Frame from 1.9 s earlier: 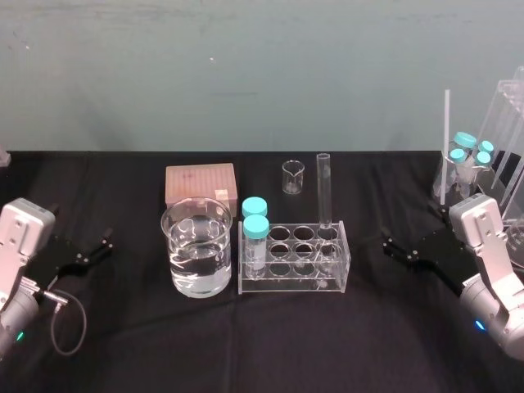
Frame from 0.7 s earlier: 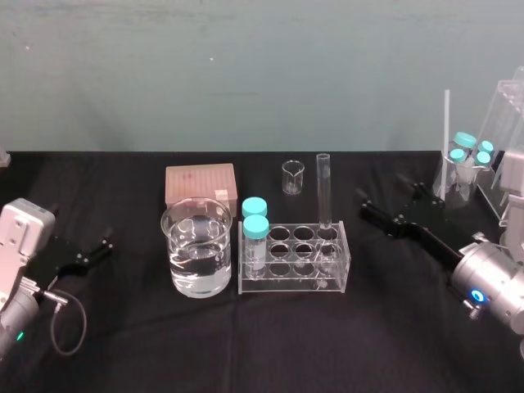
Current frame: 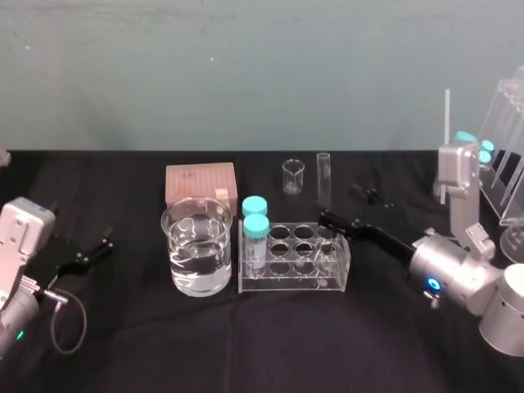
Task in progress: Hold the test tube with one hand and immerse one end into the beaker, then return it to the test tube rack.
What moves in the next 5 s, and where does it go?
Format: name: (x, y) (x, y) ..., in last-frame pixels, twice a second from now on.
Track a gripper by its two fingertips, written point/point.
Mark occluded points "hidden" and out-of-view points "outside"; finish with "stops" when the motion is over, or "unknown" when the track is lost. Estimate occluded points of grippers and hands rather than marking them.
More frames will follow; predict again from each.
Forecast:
glass test tube: (325, 208) (325, 208) (325, 208) (325, 208) (325, 208) (324, 208) (325, 207) (327, 202) (334, 187) (347, 143) (357, 121)
robot's right gripper: (313, 203)/(349, 189) (298, 192)/(332, 176) (297, 191)/(330, 174) (294, 195)/(328, 175) (299, 191)/(323, 177) (308, 187)/(317, 182) (309, 187)/(317, 182) (313, 180)/(321, 175) (321, 169)/(329, 164) (335, 108)/(344, 102) (347, 98)/(357, 92)

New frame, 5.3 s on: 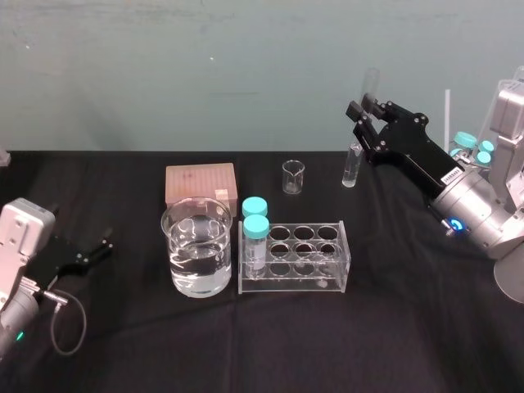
glass test tube: (360, 128) (359, 132) (358, 135) (357, 136) (340, 131) (298, 118) (253, 124) (203, 159) (195, 177) (199, 191) (201, 201)
robot's right gripper: (350, 103)/(359, 97) (348, 108)/(357, 103) (347, 111)/(356, 106) (346, 112)/(356, 106) (345, 112)/(354, 106) (326, 104)/(335, 98) (216, 90)/(224, 81) (176, 136)/(182, 127) (181, 171)/(187, 162) (182, 179)/(188, 171) (185, 182)/(192, 174)

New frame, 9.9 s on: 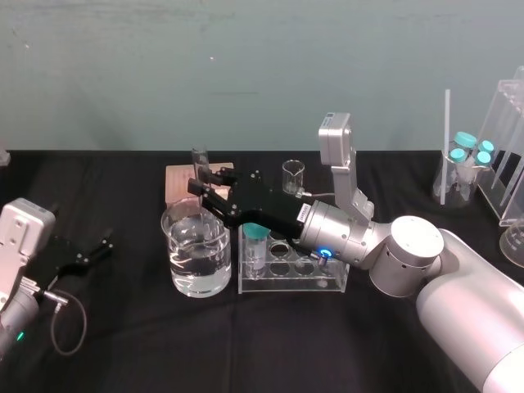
glass test tube: (204, 201) (204, 200) (204, 176) (231, 119) (312, 100) (342, 150) (344, 172) (339, 178) (335, 187) (332, 197) (332, 204)
robot's right gripper: (188, 181)/(194, 173) (187, 181)/(194, 173) (183, 163)/(189, 155) (207, 87)/(215, 78) (307, 73)/(316, 66) (330, 128)/(339, 122) (334, 149)/(343, 144) (329, 154)/(337, 149) (325, 161)/(333, 157) (322, 172)/(330, 168) (322, 180)/(330, 176)

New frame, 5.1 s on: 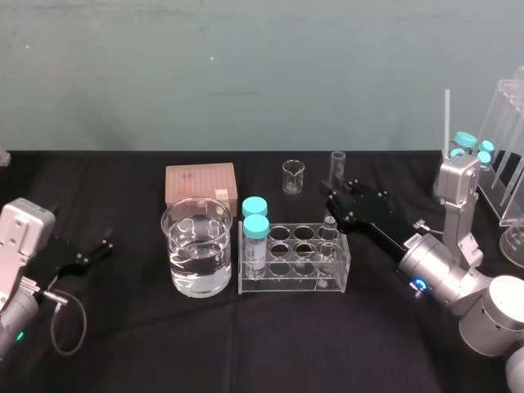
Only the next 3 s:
robot's right gripper: (321, 181)/(330, 176) (319, 185)/(327, 181) (318, 187)/(326, 182) (312, 189)/(330, 179) (314, 172)/(348, 153) (379, 172)/(423, 162) (374, 199)/(416, 189)

